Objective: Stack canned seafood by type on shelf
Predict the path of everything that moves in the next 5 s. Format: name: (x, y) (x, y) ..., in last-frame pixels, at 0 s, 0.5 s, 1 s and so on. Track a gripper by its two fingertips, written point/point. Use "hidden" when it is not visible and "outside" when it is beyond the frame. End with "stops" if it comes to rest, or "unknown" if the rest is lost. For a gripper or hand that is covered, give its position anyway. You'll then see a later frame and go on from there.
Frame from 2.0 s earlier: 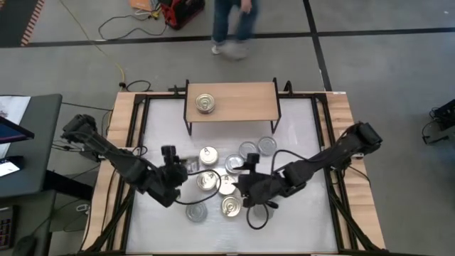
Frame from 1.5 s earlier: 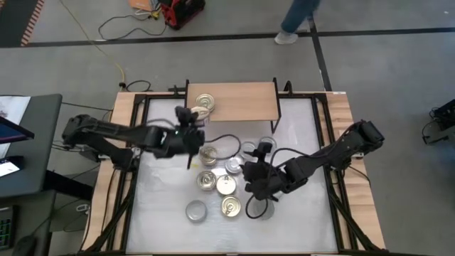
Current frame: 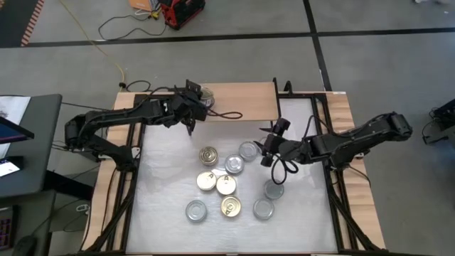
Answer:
robot's left gripper: (202, 94)/(200, 102) (201, 98)/(199, 107) (200, 98)/(198, 108) (201, 99)/(198, 109) (198, 100)/(195, 111) (205, 117)/(202, 130) (207, 163)/(206, 176) (197, 168)/(202, 176) (198, 171)/(202, 176) (201, 176)/(201, 177) (195, 177)/(195, 177)
robot's right gripper: (254, 140)/(260, 127) (253, 139)/(259, 126) (252, 139)/(259, 127) (252, 139)/(259, 126) (252, 139)/(259, 126) (251, 143)/(257, 130) (252, 152)/(257, 139) (251, 156)/(255, 142) stops

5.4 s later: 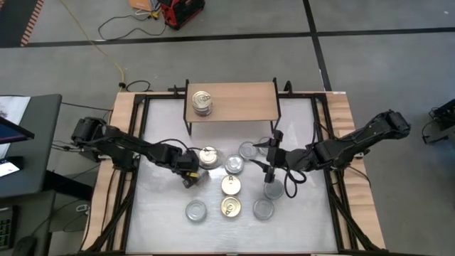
gold pull-tab seafood can: (200, 176) (200, 174) (200, 172) (202, 171) (205, 173) (200, 161) (201, 122) (202, 98) stops
robot's left gripper: (191, 171)/(191, 171) (192, 166)/(192, 166) (198, 159)/(202, 169) (198, 162)/(206, 175) (197, 167)/(203, 177) (202, 156)/(204, 165) (203, 108)/(202, 115) (202, 91)/(201, 99) (201, 87)/(200, 95) (202, 89)/(201, 98) (202, 95)/(199, 105)

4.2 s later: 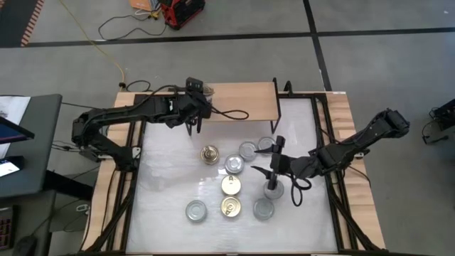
robot's left gripper: (202, 89)/(201, 97) (202, 91)/(200, 101) (201, 97)/(199, 106) (205, 96)/(203, 106) (205, 98)/(205, 109) (203, 99)/(202, 109) (203, 99)/(202, 111) (204, 100)/(203, 113) (211, 129)/(210, 143) (203, 150)/(208, 161) (199, 148)/(204, 155)

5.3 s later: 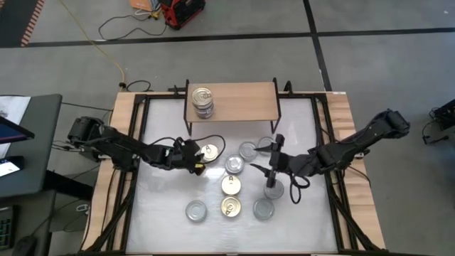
gold pull-tab seafood can: (210, 154) (207, 161) (206, 161) (201, 158) (201, 157) (201, 156) (201, 153) (199, 152) (199, 149) (201, 124) (197, 93)
robot's left gripper: (199, 151)/(202, 154) (199, 155)/(199, 155) (196, 157)/(196, 157) (194, 158)/(194, 158) (193, 157)/(193, 157) (198, 151)/(200, 164) (206, 152)/(200, 165) (201, 153)/(193, 164) (197, 154)/(193, 160) (207, 131)/(207, 140) (192, 85)/(197, 89)
robot's right gripper: (250, 163)/(254, 148) (248, 166)/(251, 151) (241, 171)/(243, 157) (229, 172)/(231, 158) (226, 170)/(228, 156) (226, 168)/(228, 152) (245, 169)/(248, 151) (250, 174)/(252, 156) (250, 173)/(252, 155) (254, 164)/(257, 145) (245, 154)/(248, 135)

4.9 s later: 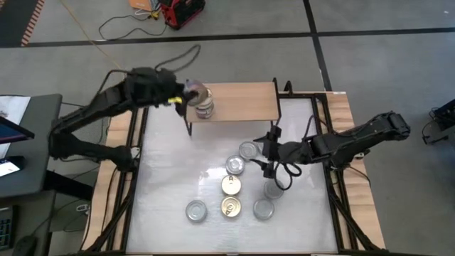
gold pull-tab seafood can: (196, 92) (204, 94) (198, 84) (200, 80) (201, 89) (201, 91) (201, 92) (202, 90) (202, 90) (200, 88) (199, 86)
robot's left gripper: (193, 87)/(197, 93) (202, 88)/(205, 91) (195, 79)/(199, 82) (197, 77)/(201, 79) (198, 86)/(202, 89) (198, 87)/(202, 90) (198, 88)/(202, 91) (203, 90)/(207, 93) (199, 90)/(206, 94) (199, 87)/(204, 90) (195, 85)/(200, 88)
robot's right gripper: (249, 158)/(253, 139) (233, 113)/(238, 95) (213, 95)/(215, 78) (211, 83)/(215, 70) (213, 86)/(215, 76) (212, 87)/(214, 75) (207, 89)/(209, 78) (208, 93)/(209, 81) (207, 94)/(209, 83) (206, 93)/(208, 81) (207, 90)/(208, 79)

